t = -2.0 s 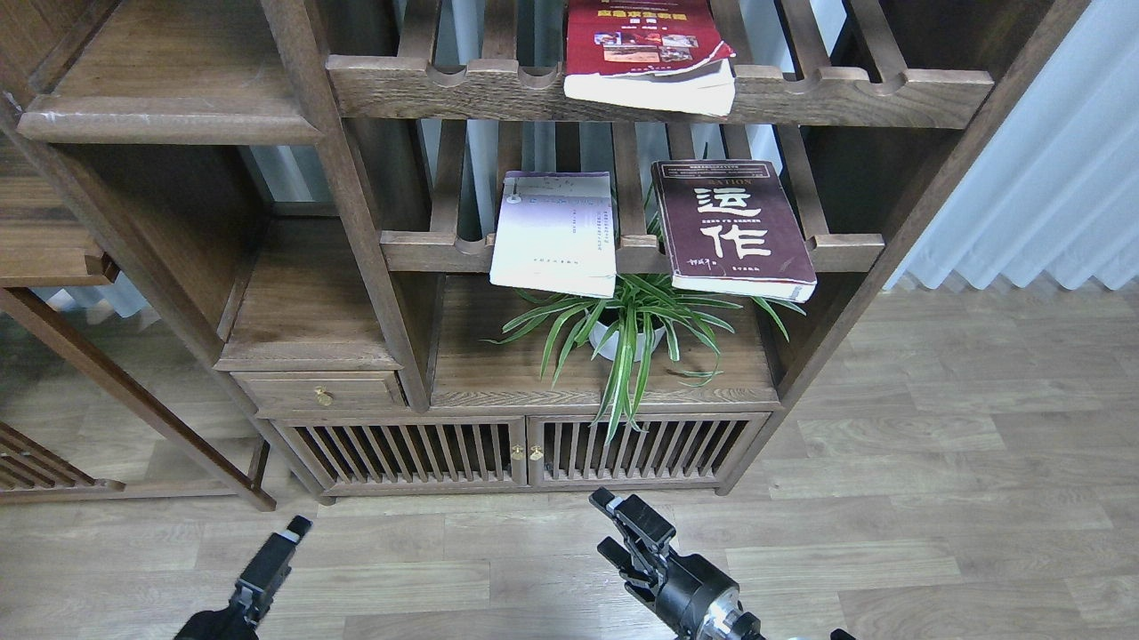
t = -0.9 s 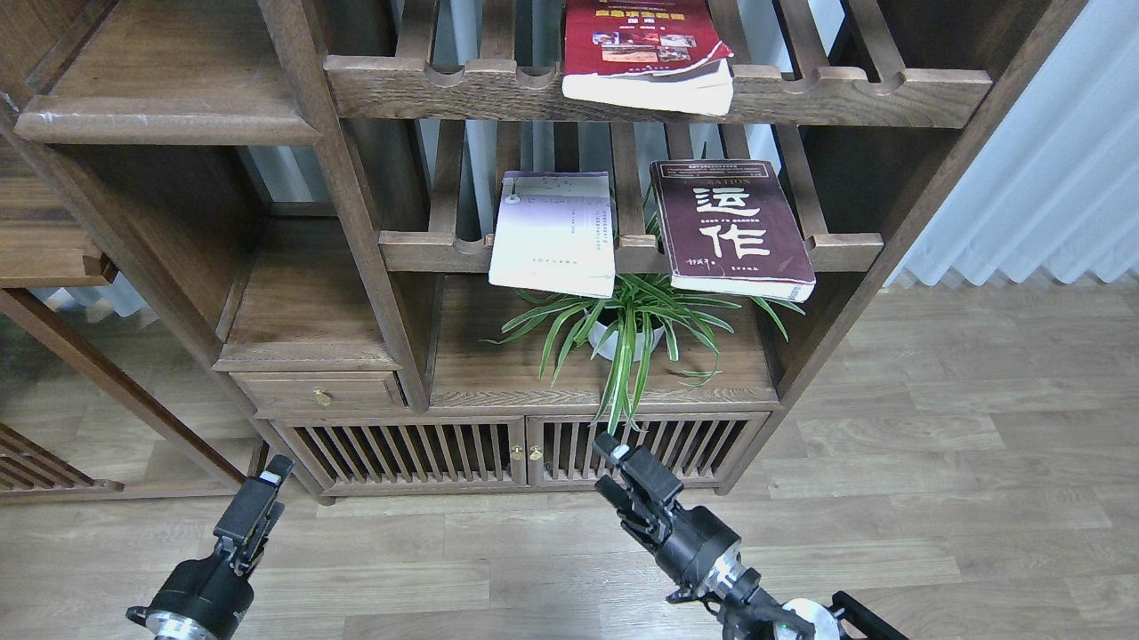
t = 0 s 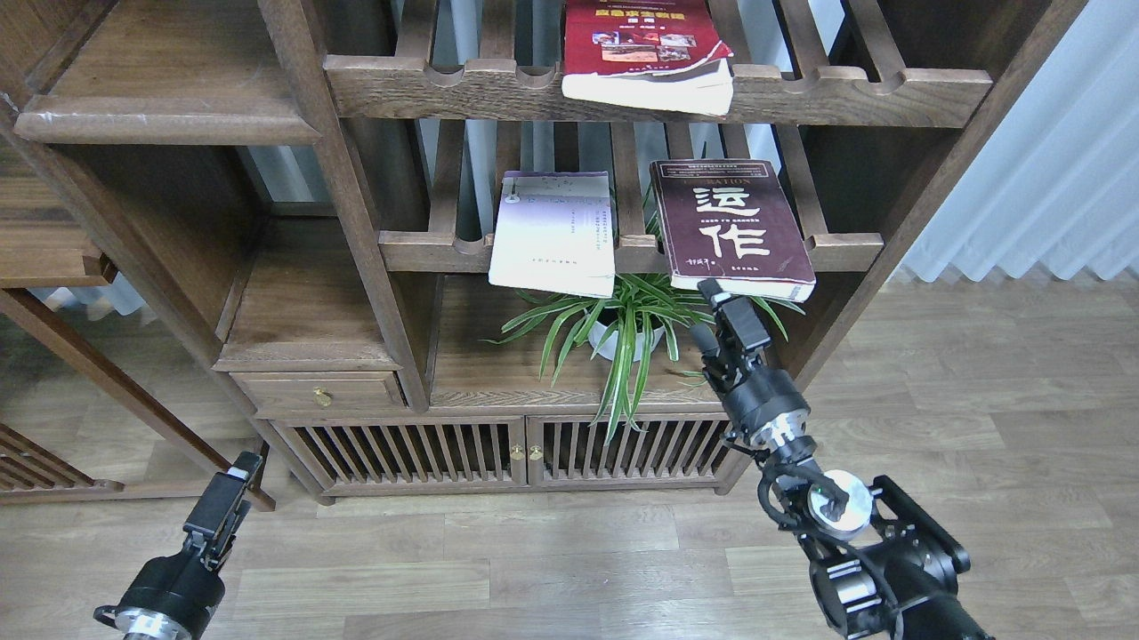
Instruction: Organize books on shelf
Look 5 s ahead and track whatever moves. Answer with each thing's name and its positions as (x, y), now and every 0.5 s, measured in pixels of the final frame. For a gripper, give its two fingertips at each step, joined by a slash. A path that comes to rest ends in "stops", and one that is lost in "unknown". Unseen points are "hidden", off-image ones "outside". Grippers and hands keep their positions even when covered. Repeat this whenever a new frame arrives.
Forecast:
maroon book with white characters: (731, 228) (731, 228) (731, 228) (728, 228) (737, 258) (691, 423) (603, 493) (533, 540) (512, 551) (464, 535) (283, 447)
robot's left gripper: (230, 457)/(305, 488) (220, 445)/(296, 476) (205, 445)/(283, 474) (199, 419)/(276, 448) (224, 424)/(297, 457) (249, 437)/(319, 471) (359, 473)/(422, 513) (434, 501)/(494, 541) (474, 525)/(478, 527) (423, 503)/(426, 505) (236, 403)/(240, 405)
robot's right gripper: (728, 296)/(663, 322) (773, 277)/(719, 286) (760, 267)/(745, 269) (752, 263)/(748, 264) (760, 312)/(756, 313) (717, 449)/(712, 449) (636, 517)/(632, 519) (574, 565)/(569, 568) (556, 581)/(550, 585) (606, 553)/(544, 594) (616, 542)/(556, 583)

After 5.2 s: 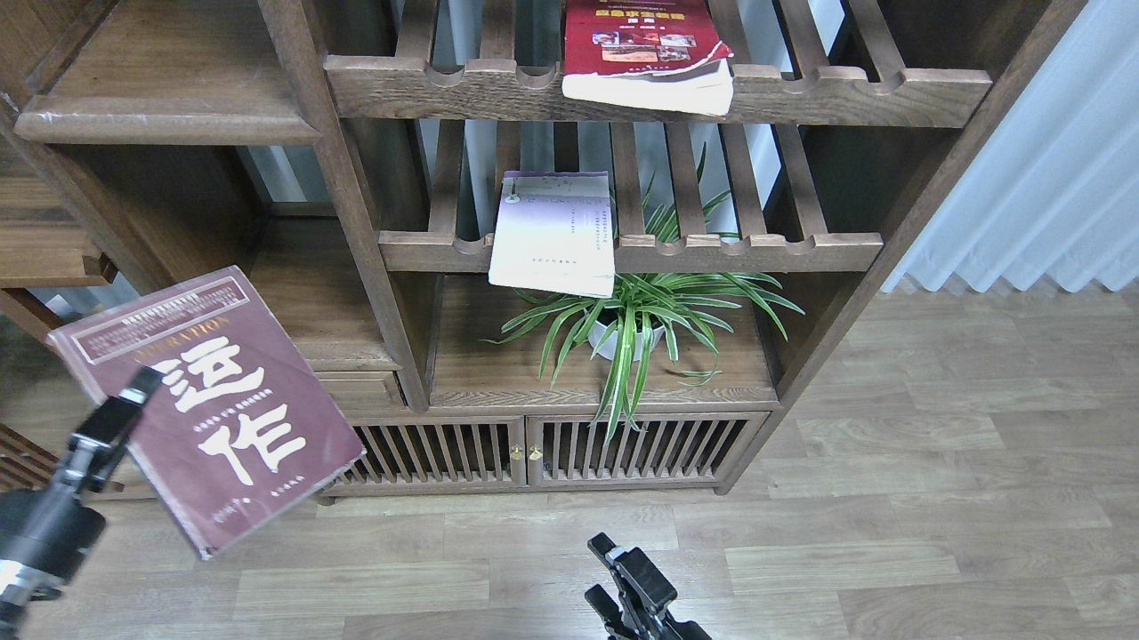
maroon book with white characters: (205, 409) (82, 303) (16, 145) (14, 12) (7, 2) hidden hidden hidden (187, 7) (207, 27) (217, 39)
robot's left gripper: (170, 364)/(174, 366) outside outside outside outside outside outside outside outside outside outside
robot's right gripper: (621, 549)/(561, 589) (627, 559)/(568, 599) (626, 564)/(567, 605) (626, 571)/(567, 611) (626, 576)/(567, 616) (625, 574)/(566, 615) (622, 569)/(562, 610) (617, 562)/(558, 604) stops

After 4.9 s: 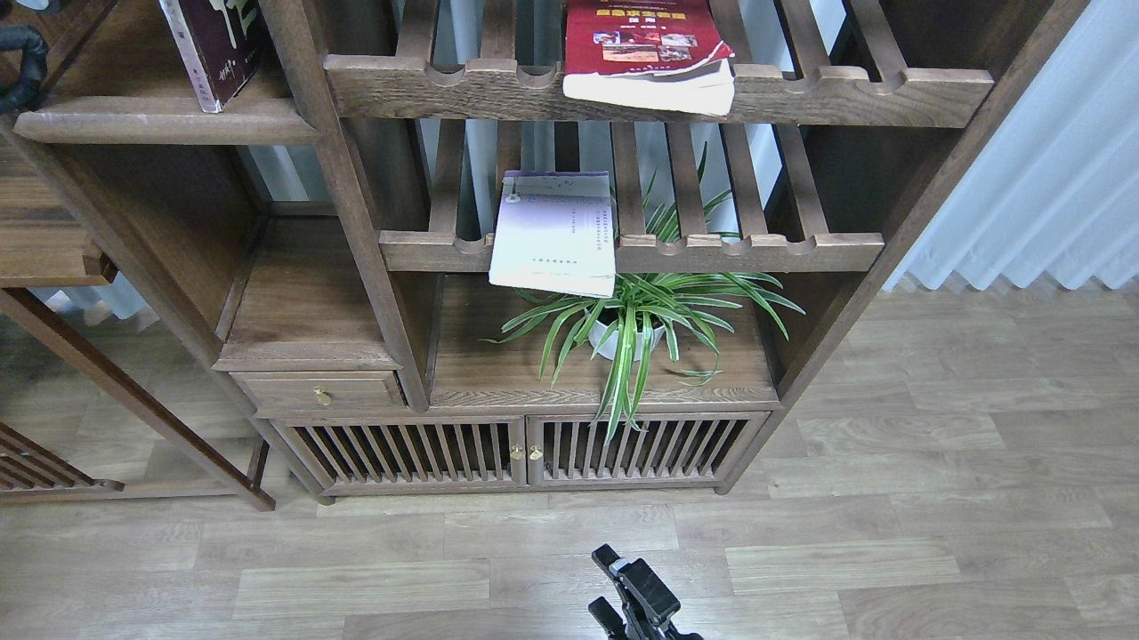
robot's left gripper: outside outside outside outside (8, 4)/(112, 106) (103, 168)/(193, 241) (103, 210)/(197, 274) (110, 270)/(201, 327) (103, 293)/(193, 347) (102, 298)/(191, 352) (92, 301)/(183, 354)
robot's right gripper: (624, 561)/(564, 601) (626, 562)/(566, 602) (625, 555)/(566, 594) (614, 533)/(555, 575) (612, 513)/(554, 556) (619, 439)/(560, 486) (663, 331)/(597, 382) (688, 227)/(613, 282) (668, 122)/(588, 173) (667, 84)/(584, 130) (675, 48)/(638, 63)

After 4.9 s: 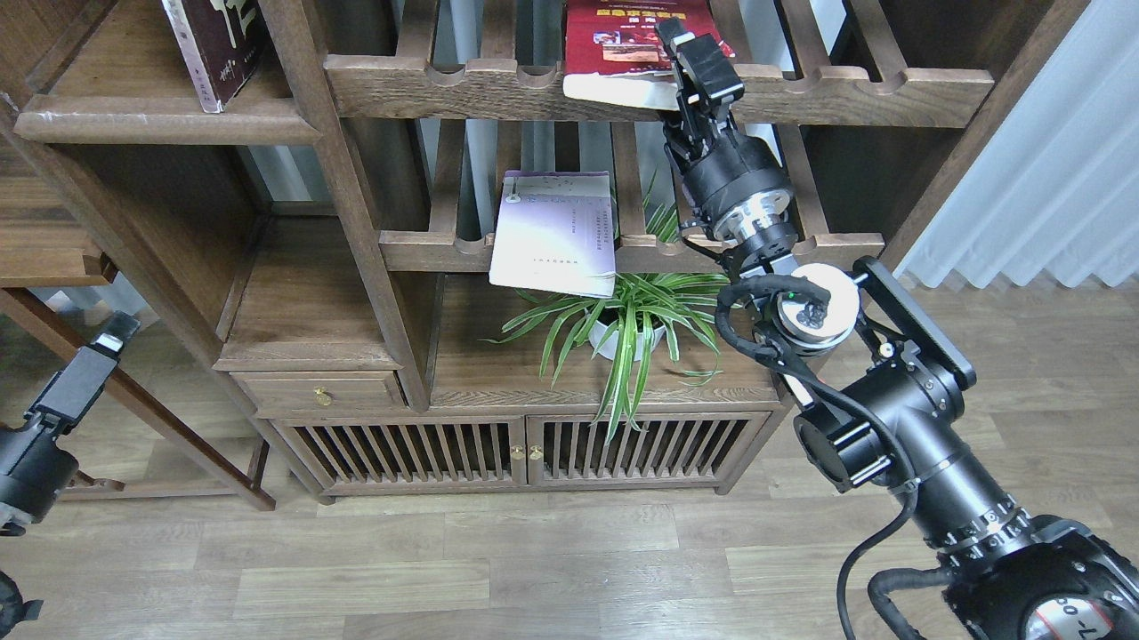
red book with photos: (646, 46) (654, 49) (675, 72) (755, 220) (784, 319) (706, 423) (603, 472) (542, 496) (531, 514) (473, 498) (247, 409)
robot's left gripper: (92, 301)/(183, 354) (87, 299)/(179, 352) (92, 300)/(183, 353) (111, 312)/(199, 364) (169, 333)/(250, 383) (296, 380)/(366, 430) (436, 453)/(501, 503) (495, 467)/(542, 500) (514, 498)/(520, 502) (451, 474)/(457, 478) (235, 391)/(241, 394)
robot's right gripper: (686, 47)/(632, 68) (658, 72)/(655, 73) (696, 151)/(693, 152) (772, 266)/(769, 267) (810, 362)/(806, 362) (725, 459)/(721, 460) (629, 510)/(626, 511) (571, 527)/(568, 530) (563, 536)/(557, 540) (593, 528)/(529, 583) (591, 538)/(528, 593)

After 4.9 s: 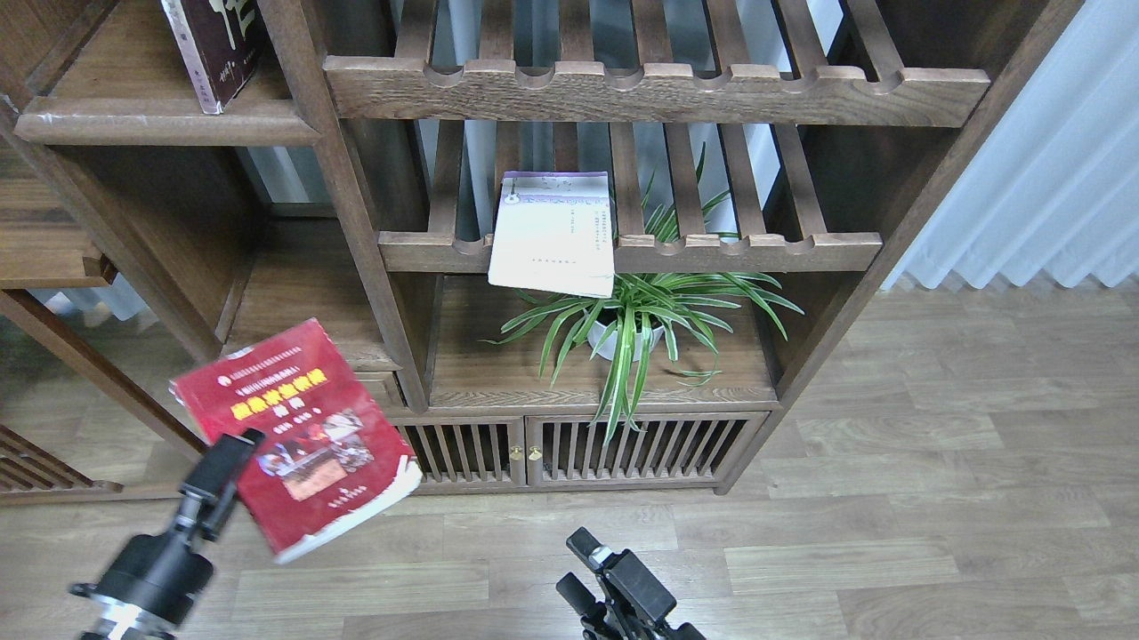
red book with photos: (297, 439) (89, 312) (15, 203) (24, 62) hidden (121, 2) (118, 12) (168, 27) (189, 32) stops
robot's left gripper: (294, 425)/(300, 428) (49, 288)/(59, 292) outside outside outside outside outside outside outside/(119, 22) (149, 182)/(192, 237) (201, 300)/(246, 349)
robot's right gripper: (595, 531)/(532, 585) (584, 549)/(523, 606) (570, 556)/(508, 615) (572, 556)/(510, 615) (573, 559)/(512, 618) (573, 560)/(511, 620) (573, 563)/(511, 623) (575, 556)/(513, 615) (589, 533)/(526, 586) (596, 507)/(535, 559) (596, 450)/(538, 502)

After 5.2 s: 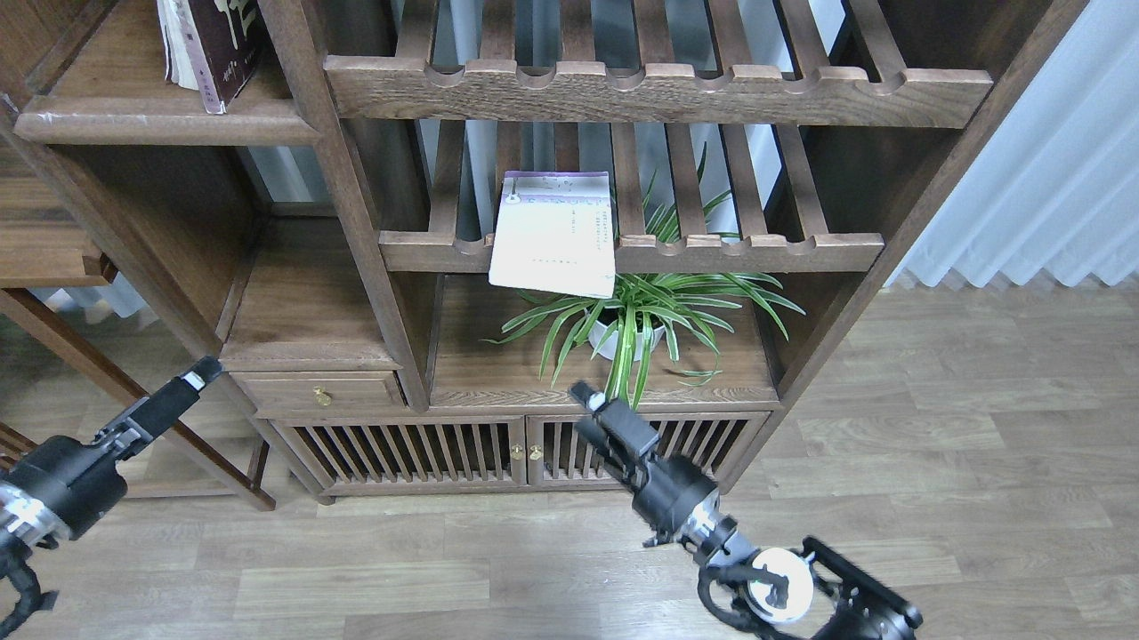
white book: (553, 233) (553, 233) (553, 233) (553, 233) (553, 229) (543, 239) (513, 343) (486, 409) (456, 450) (457, 453) (406, 452)
robot's left gripper: (200, 335)/(245, 385) (175, 368)/(223, 415) (159, 360)/(210, 409) (148, 351)/(201, 400) (131, 345)/(192, 399) (141, 331)/(222, 382) (267, 368)/(338, 414) (360, 407)/(425, 451) (430, 430)/(467, 456) (457, 445)/(462, 448) (385, 434)/(388, 437)
robot's right gripper: (600, 401)/(544, 452) (623, 288)/(567, 334) (620, 272)/(569, 318) (605, 252)/(570, 283) (579, 266)/(577, 268) (566, 298)/(564, 300) (545, 392)/(542, 395) (527, 447)/(524, 450) (495, 495)/(492, 499) (497, 492)/(480, 517) (519, 480)/(474, 557)

